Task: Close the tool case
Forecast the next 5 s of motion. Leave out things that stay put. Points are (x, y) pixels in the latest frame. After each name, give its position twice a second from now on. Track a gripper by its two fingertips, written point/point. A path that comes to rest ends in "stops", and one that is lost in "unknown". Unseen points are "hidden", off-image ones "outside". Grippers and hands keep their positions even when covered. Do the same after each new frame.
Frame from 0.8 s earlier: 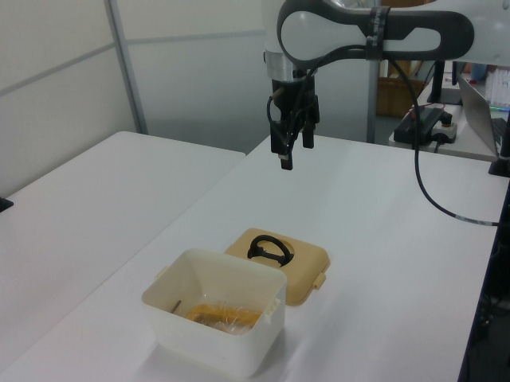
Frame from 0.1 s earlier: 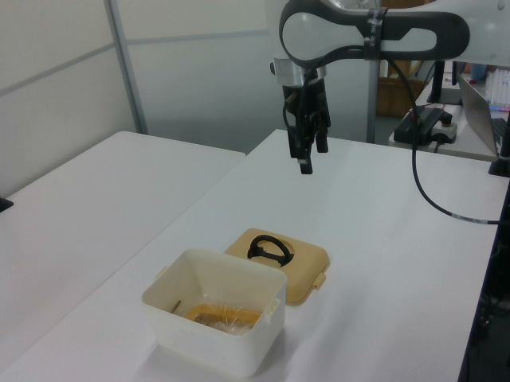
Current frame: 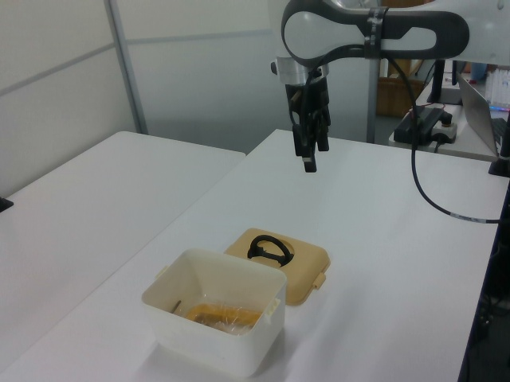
tan lid with black handle: (274, 265) (274, 265) (274, 265) (274, 265) (274, 265) (272, 261) (275, 233) (269, 217) (251, 234) (229, 266) (227, 271)
gripper: (324, 152)/(312, 172) (313, 150)/(299, 168) (291, 180)/(275, 199) (279, 227)/(262, 247) (282, 234)/(272, 247) (274, 239)/(273, 241) (273, 208)/(271, 210) (278, 187)/(276, 189) (255, 203)/(253, 205) (232, 231)/(229, 234) (230, 237)/(227, 240)

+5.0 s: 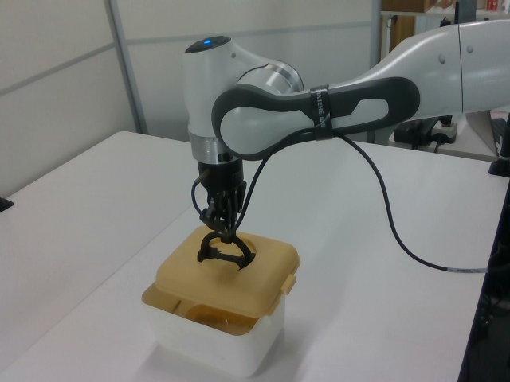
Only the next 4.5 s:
tan lid with black handle: (227, 271) (221, 285) (230, 291) (235, 289) stops
gripper: (229, 238)/(227, 241) (221, 256)/(218, 259) (224, 250)/(213, 263) (229, 234)/(205, 262) (230, 224)/(205, 251) (251, 178)/(225, 201) (252, 185)/(227, 209) (274, 160)/(249, 179) (287, 153)/(261, 169) (307, 138)/(280, 152)

